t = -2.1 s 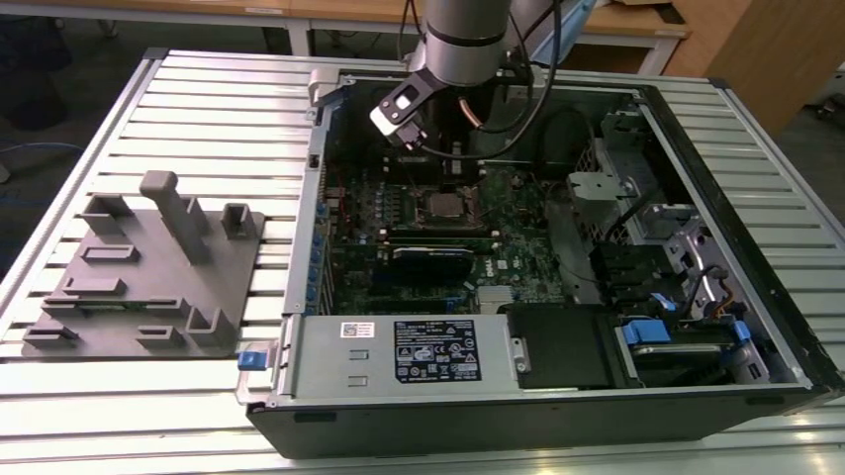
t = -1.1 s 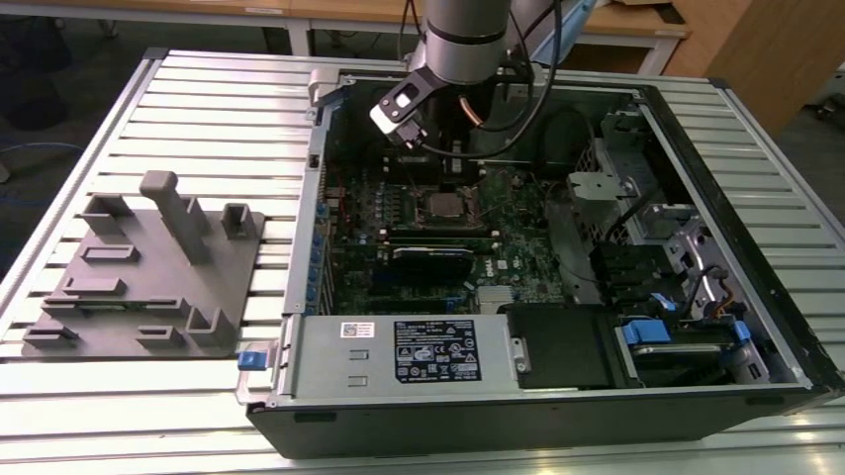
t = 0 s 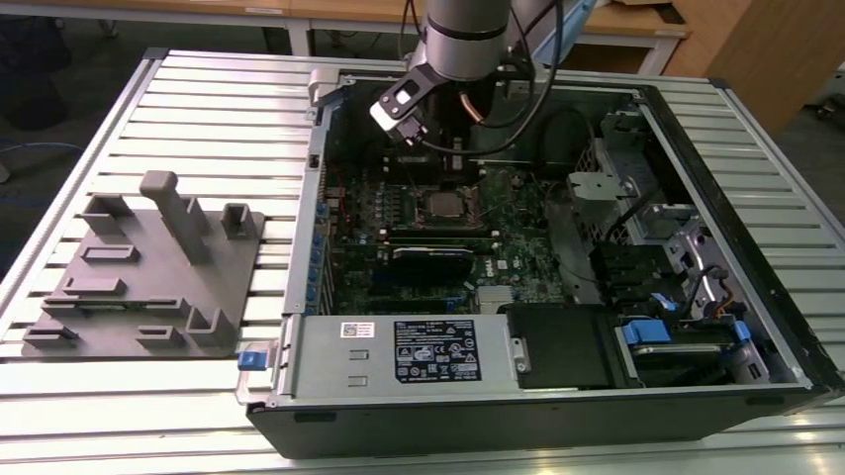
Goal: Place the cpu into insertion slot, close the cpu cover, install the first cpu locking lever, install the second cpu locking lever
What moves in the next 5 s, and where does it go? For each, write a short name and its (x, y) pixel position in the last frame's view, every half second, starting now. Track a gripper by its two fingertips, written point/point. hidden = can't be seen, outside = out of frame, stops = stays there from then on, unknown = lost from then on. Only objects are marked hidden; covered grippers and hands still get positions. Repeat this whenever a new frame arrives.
gripper: (448, 192)/(448, 192) (448, 190)/(448, 190) (448, 189)/(448, 189) (449, 186)/(449, 186) (449, 185)/(449, 185) (449, 185)/(449, 185) (450, 185)/(450, 185) (457, 185)/(457, 185) stops

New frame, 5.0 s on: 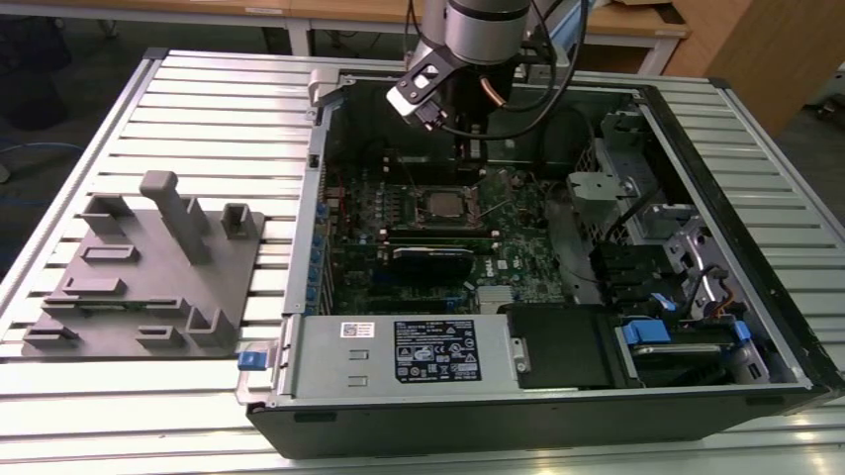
gripper: (462, 183)/(462, 183) (462, 183)/(462, 183) (463, 183)/(463, 183) (464, 183)/(464, 183) (464, 183)/(464, 182) (466, 182)/(466, 182) (466, 182)/(466, 182) (470, 182)/(470, 182) (477, 183)/(477, 183) (484, 183)/(484, 183) (485, 182)/(485, 182)

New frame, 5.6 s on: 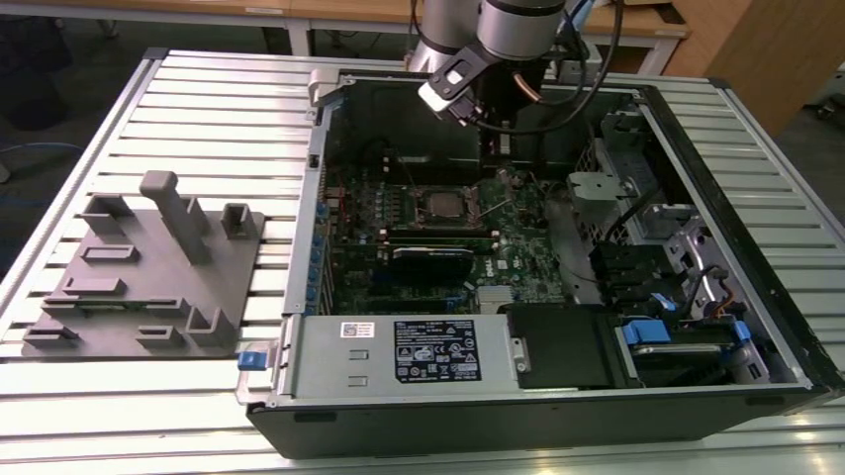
gripper: (486, 180)/(486, 180) (486, 179)/(486, 179) (490, 179)/(490, 179) (497, 179)/(497, 179) (506, 179)/(506, 179) (514, 180)/(514, 180) (521, 180)/(520, 180) stops

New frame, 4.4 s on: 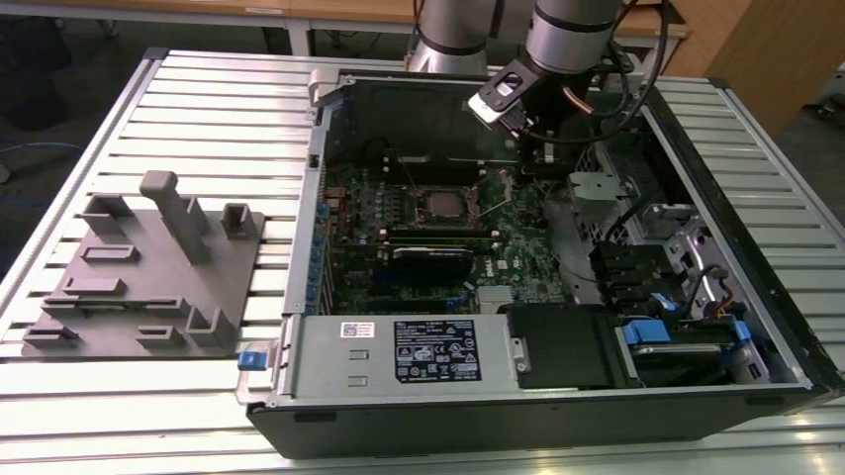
metal cpu locking lever: (498, 205) (498, 205) (498, 205) (498, 205) (498, 205) (494, 202) (489, 199) (481, 195) (471, 195) (454, 208) (449, 219)
gripper: (522, 186)/(522, 186) (522, 186)/(522, 186) (521, 186)/(521, 186) (521, 186)/(521, 186) (521, 187)/(521, 187) (518, 187)/(518, 187) (508, 187)/(508, 187) (498, 187)/(498, 187) (487, 187)/(487, 187) (480, 187)/(480, 187) (480, 187)/(480, 187)

